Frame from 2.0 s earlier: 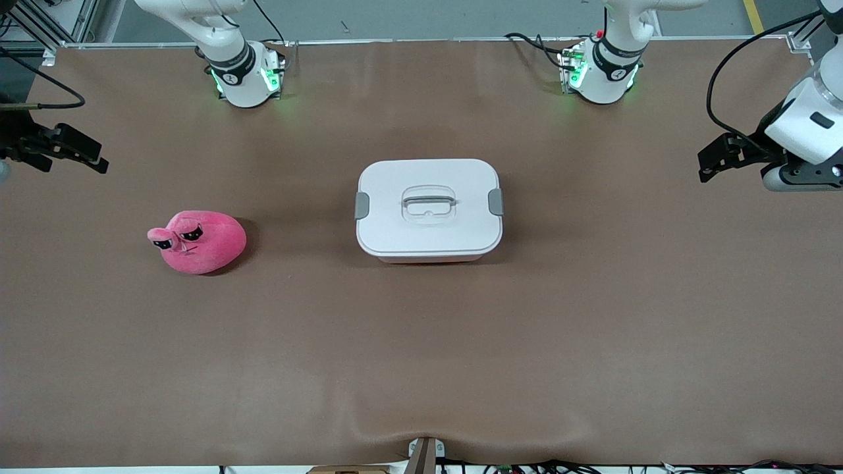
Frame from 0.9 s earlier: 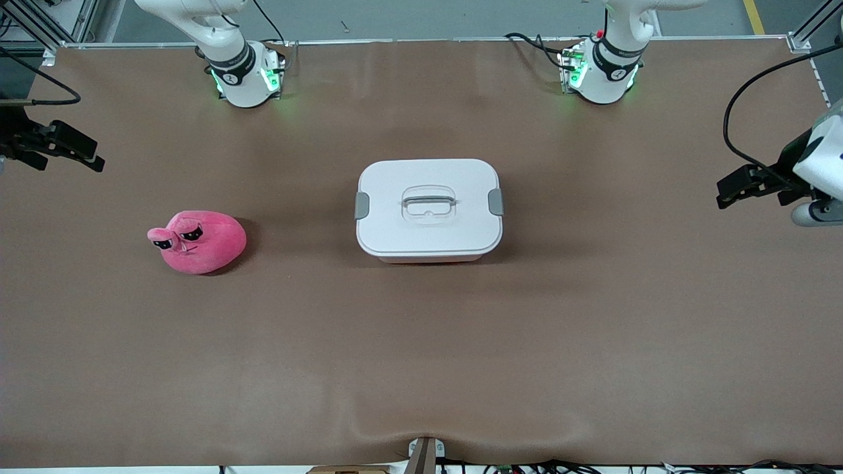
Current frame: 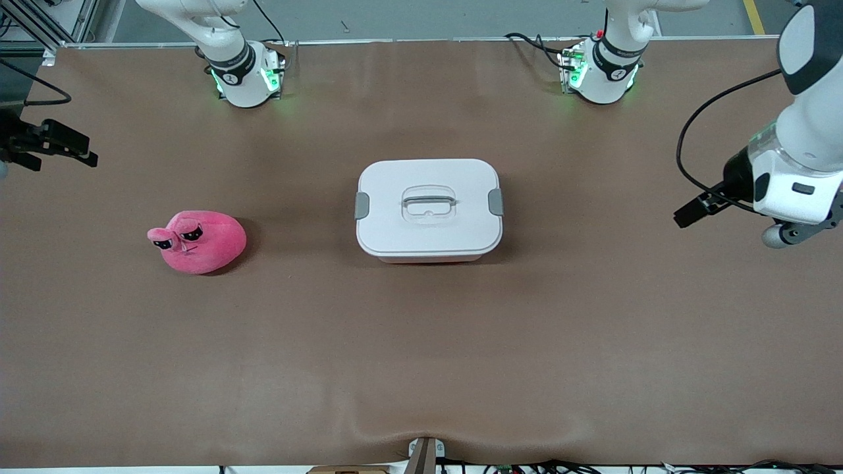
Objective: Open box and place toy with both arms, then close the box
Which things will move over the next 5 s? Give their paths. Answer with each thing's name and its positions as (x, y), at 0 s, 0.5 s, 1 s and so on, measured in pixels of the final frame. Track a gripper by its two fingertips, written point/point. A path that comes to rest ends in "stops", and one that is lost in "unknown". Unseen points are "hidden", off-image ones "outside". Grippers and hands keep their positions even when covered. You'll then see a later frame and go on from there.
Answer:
robot's left gripper: (680, 223)/(723, 199) (634, 220)/(666, 186) (601, 222)/(626, 184) (549, 236)/(565, 194) (494, 223)/(501, 181) (467, 226)/(468, 185) (447, 224)/(445, 186) (433, 220)/(430, 183) (428, 219)/(427, 183) (428, 212)/(428, 194) (428, 209)/(428, 199)
robot's right gripper: (42, 166)/(94, 162) (60, 186)/(107, 177) (95, 203)/(138, 190) (128, 221)/(165, 200) (153, 232)/(184, 205) (167, 238)/(196, 210) (172, 235)/(199, 207) (174, 237)/(201, 209) (176, 237)/(203, 209) (178, 236)/(200, 210) (177, 235)/(193, 216)

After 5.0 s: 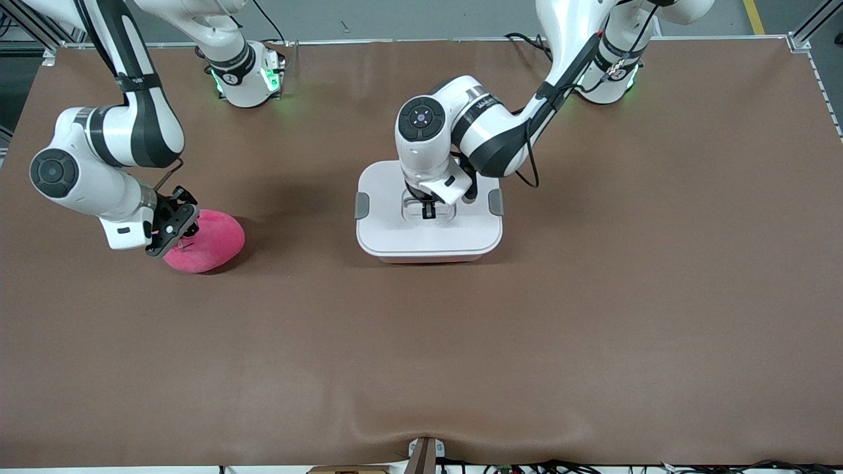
pink plush toy: (200, 241) (200, 241) (201, 246) (212, 246) (228, 248) (258, 241) (286, 217) (281, 224) (327, 214) (353, 212) (359, 215)
white box lid with handle: (429, 208) (429, 208) (430, 209) (432, 211) (439, 213) (461, 217) (485, 220) (529, 220) (564, 219) (582, 220) (585, 217)
robot's left gripper: (428, 209)/(428, 199) (428, 205)/(428, 202) (428, 205)/(427, 202) (426, 203)/(426, 200) (438, 206)/(438, 203) (458, 209)/(458, 206) (484, 214)/(484, 211) (527, 215)/(527, 212) (563, 215)/(563, 212) (582, 216)/(582, 213) (585, 215)/(585, 212)
robot's right gripper: (177, 235)/(194, 215) (183, 229)/(187, 224) (177, 236)/(180, 232) (180, 237)/(182, 232) (209, 230)/(211, 225) (249, 217)/(249, 212) (279, 195)/(278, 190) (275, 197)/(273, 192) (328, 182)/(325, 178) (362, 185)/(358, 181) (370, 186)/(366, 182)

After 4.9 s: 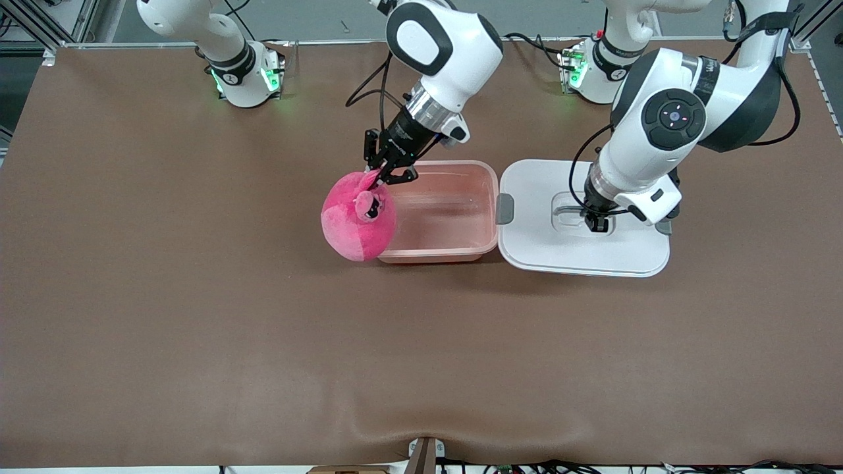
pink plush toy: (358, 216) (364, 211) (376, 208) (432, 214) (432, 219) (432, 219) (432, 219) (432, 219) hidden hidden hidden
white box lid with handle: (585, 217) (588, 218) (590, 219) (590, 218) (582, 216) (556, 211) (525, 209) (487, 213) (459, 215) (440, 213) (433, 212)
robot's left gripper: (585, 215)/(585, 212) (590, 216)/(590, 212) (591, 215)/(591, 212) (591, 215)/(591, 212) (584, 213)/(584, 209) (563, 207)/(563, 204) (529, 206)/(529, 202) (486, 207)/(485, 204) (459, 208)/(458, 205) (439, 207)/(439, 205) (432, 210)/(432, 207)
robot's right gripper: (368, 188)/(364, 183) (379, 175)/(375, 171) (391, 175)/(370, 152) (383, 159)/(356, 123) (288, 220)/(285, 174) (213, 239)/(236, 195) (105, 242)/(148, 206) (69, 207)/(124, 189) (40, 200)/(94, 194) (25, 181)/(82, 180) (31, 171)/(86, 171)

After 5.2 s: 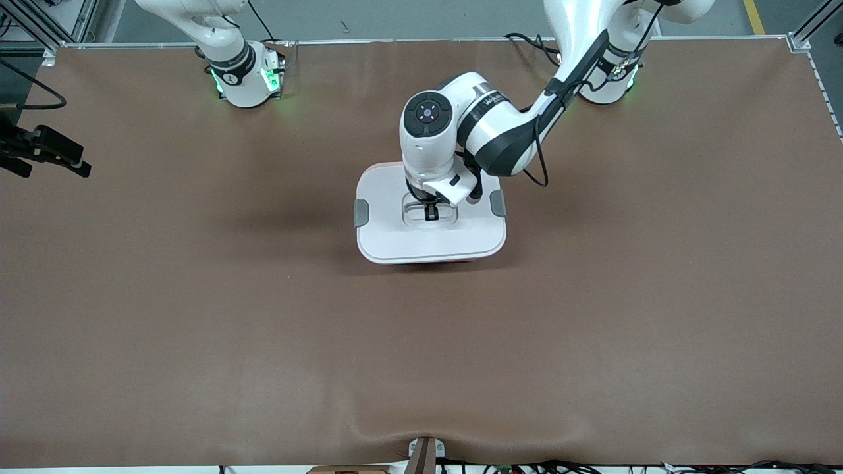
robot's left gripper: (429, 208)/(429, 205) (429, 208)/(429, 205) (429, 208)/(429, 206) (427, 207)/(427, 204) (427, 207)/(427, 204) (427, 207)/(427, 204) (427, 206)/(427, 203) (427, 205)/(427, 202) (427, 212)/(426, 197) (455, 234)/(453, 195) (506, 243)/(508, 200)

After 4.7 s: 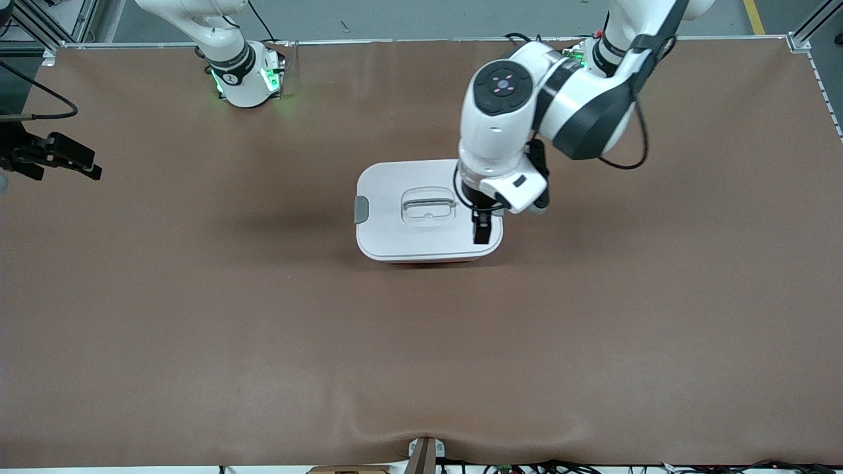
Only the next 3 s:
robot's left gripper: (477, 238)/(476, 197) (534, 251)/(540, 207) (589, 257)/(604, 214) (622, 258)/(647, 219) (656, 248)/(693, 219) (680, 212)/(732, 199) (724, 177)/(775, 166)

